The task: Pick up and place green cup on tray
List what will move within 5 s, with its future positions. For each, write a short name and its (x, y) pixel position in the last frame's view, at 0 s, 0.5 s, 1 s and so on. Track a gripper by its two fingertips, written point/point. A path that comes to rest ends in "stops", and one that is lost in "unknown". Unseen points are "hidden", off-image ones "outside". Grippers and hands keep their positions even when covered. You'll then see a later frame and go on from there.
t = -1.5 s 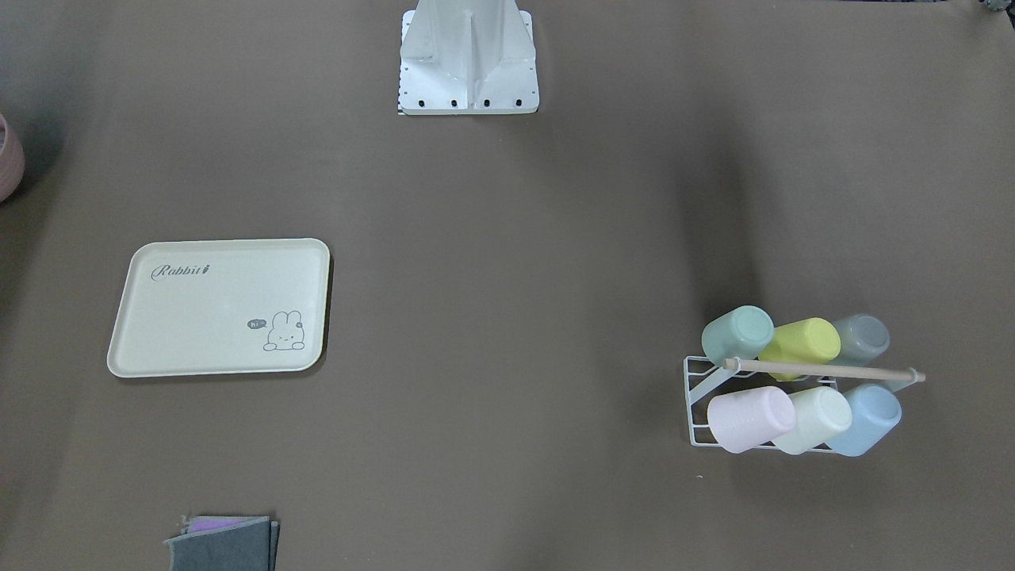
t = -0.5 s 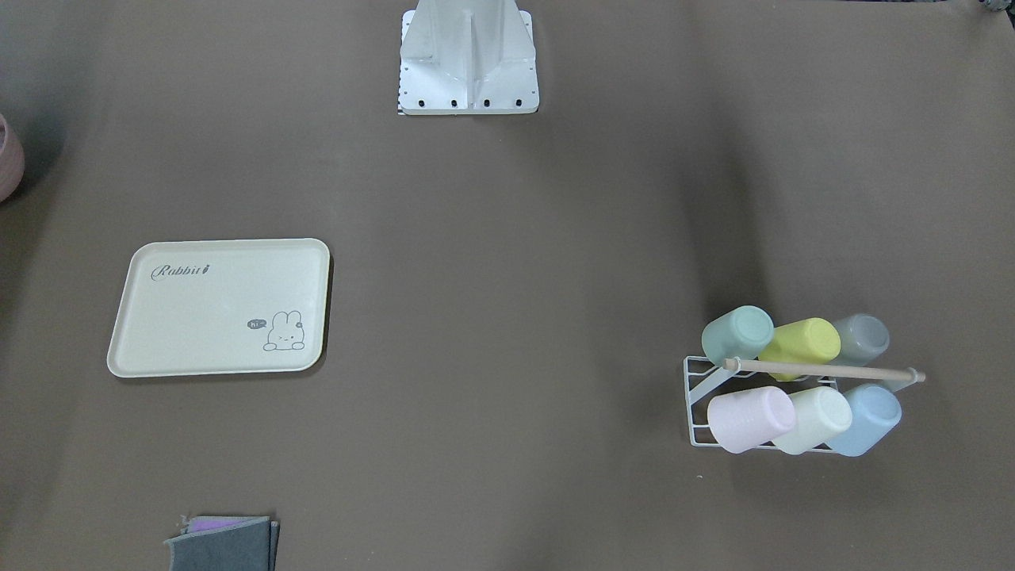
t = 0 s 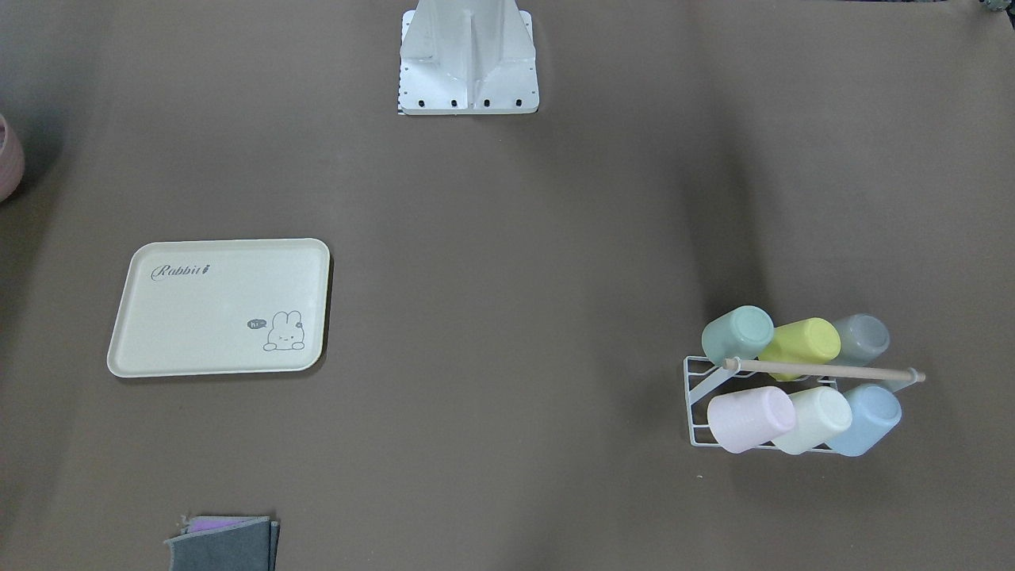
robot's left gripper: outside outside outside outside outside outside/(975, 201) (933, 173)/(876, 176) (829, 157)/(768, 150) (792, 165)/(731, 134) (774, 201)/(734, 174) (759, 218)/(757, 201)
robot's right gripper: outside outside outside outside outside outside outside (41, 287)/outside (97, 308)/(43, 312) (114, 315)/(62, 320) (127, 319)/(88, 323)

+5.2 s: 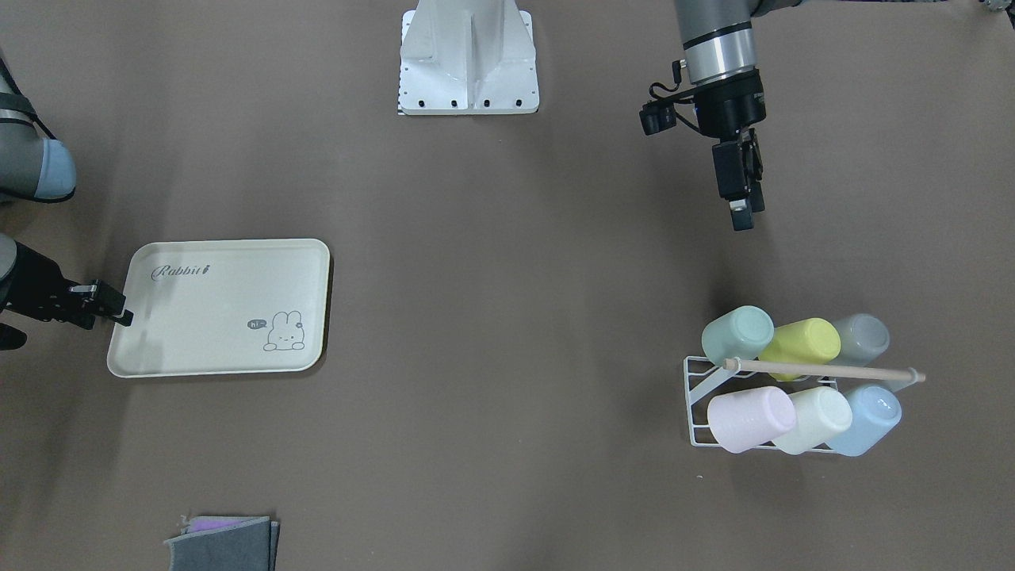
cream tray with rabbit print: (220, 306) (220, 306) (220, 306) (220, 306) (220, 306) (223, 306) (231, 307) (252, 310) (300, 315) (398, 322) (458, 308)
robot's left gripper: (744, 230)/(756, 213) (718, 257)/(748, 239) (707, 273)/(743, 253) (707, 289)/(746, 267) (696, 303)/(740, 280) (698, 317)/(743, 294) (704, 332)/(750, 307) (711, 344)/(757, 316) (716, 351)/(763, 323) (717, 356)/(764, 327) (734, 359)/(769, 338)
robot's right gripper: (131, 318)/(95, 322) (139, 316)/(107, 320) (138, 316)/(110, 319) (137, 316)/(112, 319) (137, 316)/(112, 319) (137, 317)/(116, 319) (130, 318)/(128, 318) (145, 321)/(143, 321) (198, 323)/(197, 323) (293, 325)/(291, 325) (363, 313)/(361, 313)

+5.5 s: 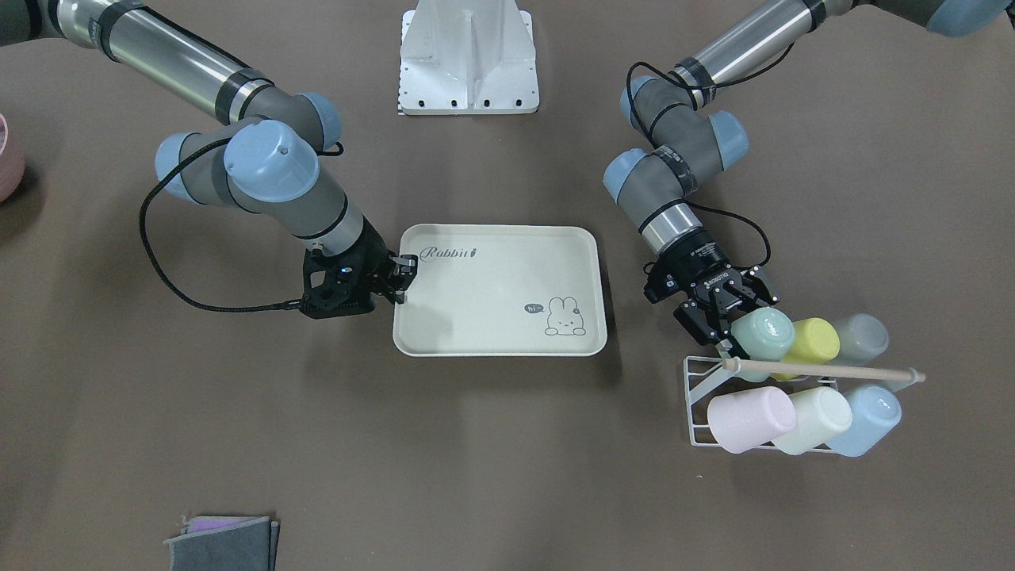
green cup: (760, 341) (762, 321) (764, 301) (745, 289) (698, 283) (596, 269) (493, 255) (460, 252) (453, 254) (446, 255) (444, 266)
cream tray with rabbit print: (500, 290) (491, 287) (483, 284) stops
robot's left gripper: (747, 360)/(781, 340) (754, 347)/(788, 327) (757, 319)/(795, 302) (731, 296)/(766, 293) (651, 300)/(660, 306) (552, 289)/(533, 273) (490, 283)/(465, 252) (455, 275)/(433, 242) (452, 269)/(432, 236) (454, 283)/(434, 252) (453, 289)/(432, 259)
robot's right gripper: (402, 296)/(400, 296) (396, 292)/(394, 293) (385, 295)/(383, 296) (382, 296)/(375, 298) (368, 305)/(320, 312) (241, 326)/(176, 332) (60, 277)/outside outside outside outside outside

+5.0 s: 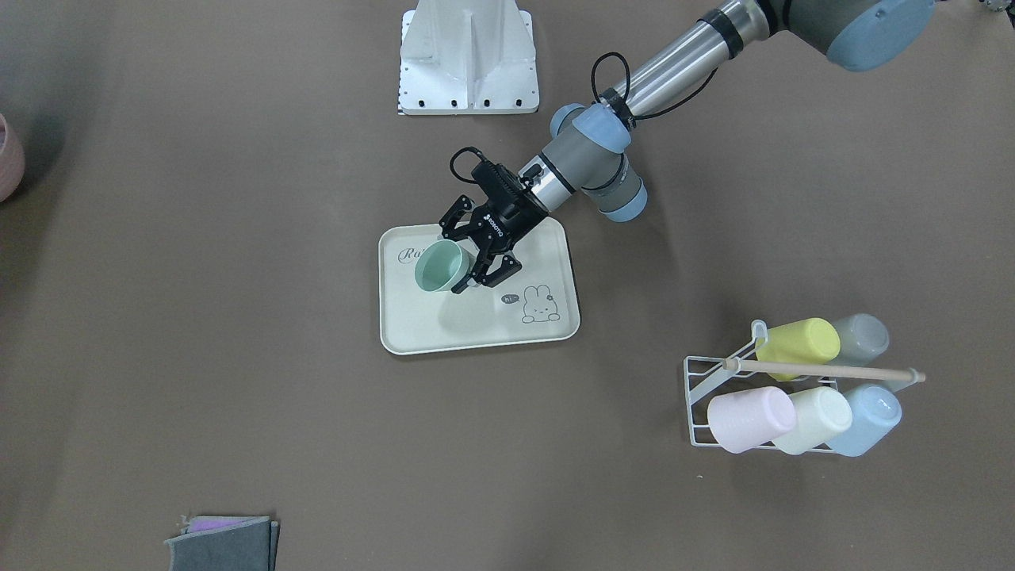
robot's left gripper: (452, 289)/(431, 259) (448, 288)/(426, 256) (454, 288)/(424, 245) (434, 270)/(404, 225) (406, 255)/(369, 210) (518, 289)/(455, 260) (776, 354)/(685, 335) (989, 354)/(913, 349) outside outside outside

